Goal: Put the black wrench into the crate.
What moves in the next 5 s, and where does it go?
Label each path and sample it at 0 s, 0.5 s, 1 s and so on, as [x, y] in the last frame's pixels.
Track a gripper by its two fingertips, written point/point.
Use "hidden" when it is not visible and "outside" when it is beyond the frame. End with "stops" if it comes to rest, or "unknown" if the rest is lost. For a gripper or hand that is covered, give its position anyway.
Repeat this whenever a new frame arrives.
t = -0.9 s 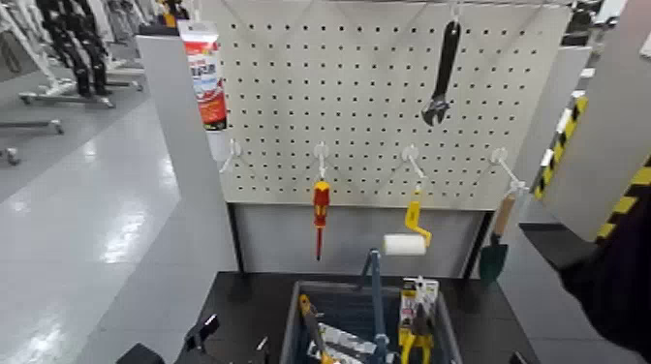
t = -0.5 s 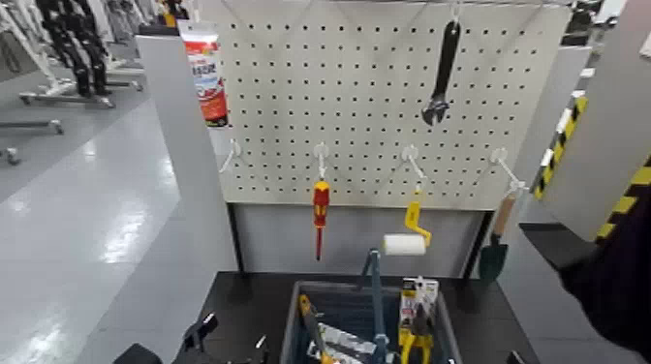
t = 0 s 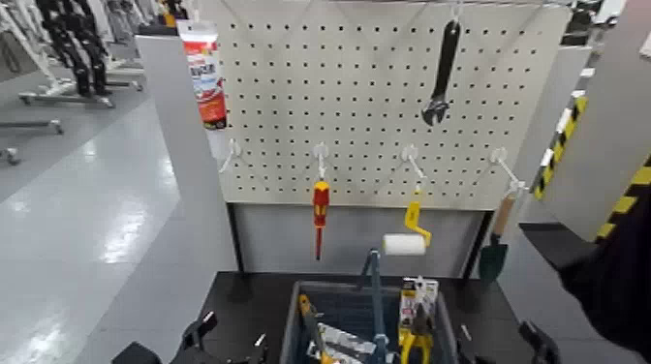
black adjustable wrench: [442, 74] [442, 74] [442, 74] [442, 74] [442, 74] [442, 74] [444, 74] [446, 73] [450, 67] [464, 40] [431, 118]
robot's left gripper: [216, 320]/[266, 342] [218, 320]/[267, 343] [222, 318]/[271, 341] [225, 315]/[274, 338] [227, 313]/[275, 337] stops
robot's right gripper: [462, 337]/[524, 329] [473, 270]/[532, 258] [485, 197]/[538, 181] [478, 152]/[525, 133] [455, 118]/[492, 99] [429, 105]/[459, 83] [423, 87]/[441, 73] [431, 77]/[432, 76] [433, 73]/[434, 72] [447, 31]/[449, 30] [417, 119]/[418, 118]

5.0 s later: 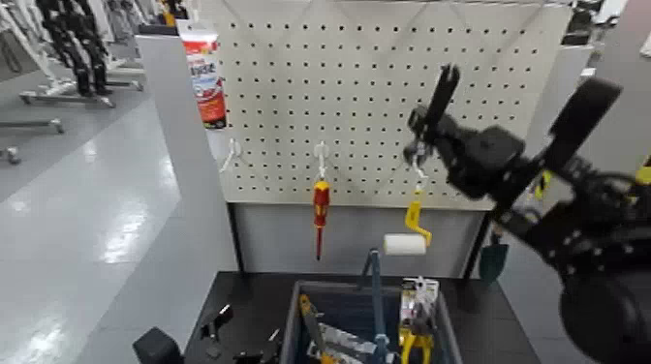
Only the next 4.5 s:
black adjustable wrench: [431, 118] [429, 222] [419, 282] [408, 306] [368, 337] [345, 355] stops
robot's right gripper: [417, 119]/[418, 118] [419, 219]/[420, 219] [409, 279]/[410, 278] [396, 308]/[398, 308] [390, 317]/[415, 305] [392, 321]/[430, 302] [410, 318]/[454, 297] [440, 361]/[499, 349] outside outside

